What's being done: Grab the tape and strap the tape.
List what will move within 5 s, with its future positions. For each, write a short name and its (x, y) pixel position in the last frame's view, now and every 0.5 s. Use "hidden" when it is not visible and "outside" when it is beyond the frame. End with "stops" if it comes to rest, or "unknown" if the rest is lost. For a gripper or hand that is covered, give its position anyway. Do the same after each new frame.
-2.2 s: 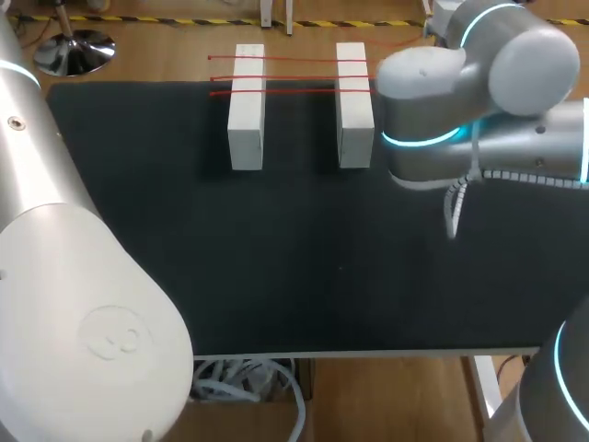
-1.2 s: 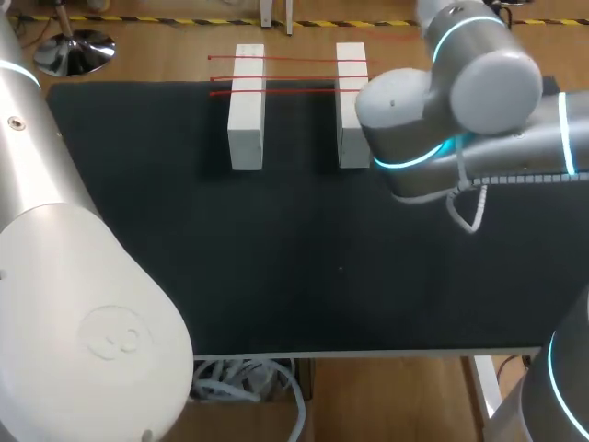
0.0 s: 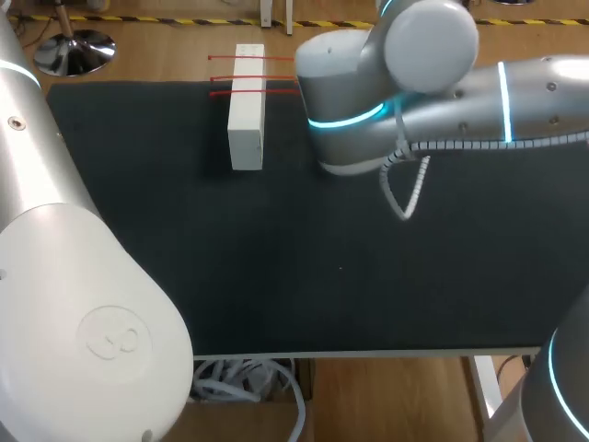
robot's right gripper: (414, 9) (416, 5) (413, 5) outside outside outside (402, 3) outside outside outside outside

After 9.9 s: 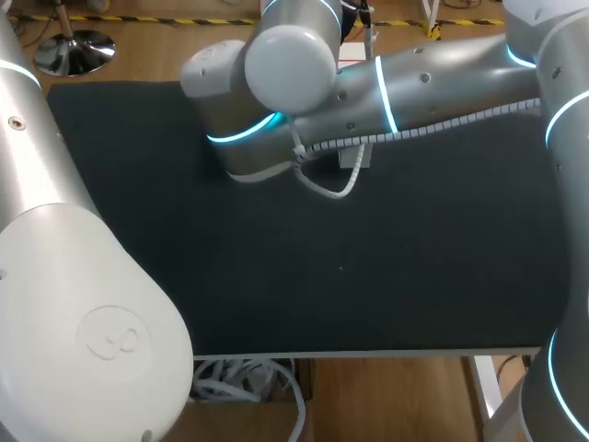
red cable tie: (352, 37) (351, 38) (351, 37) (354, 35) (358, 34) (362, 32) (365, 31) (367, 31) (366, 31) stops

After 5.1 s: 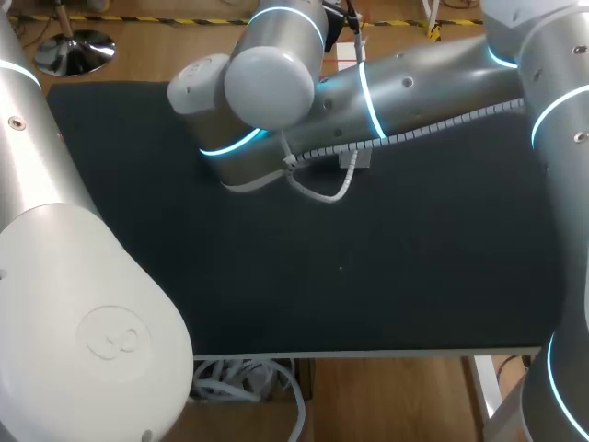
red cable tie: (361, 29) (359, 29) (357, 30) (354, 32) (351, 33) (349, 35) (347, 37) (344, 41) hidden hidden hidden

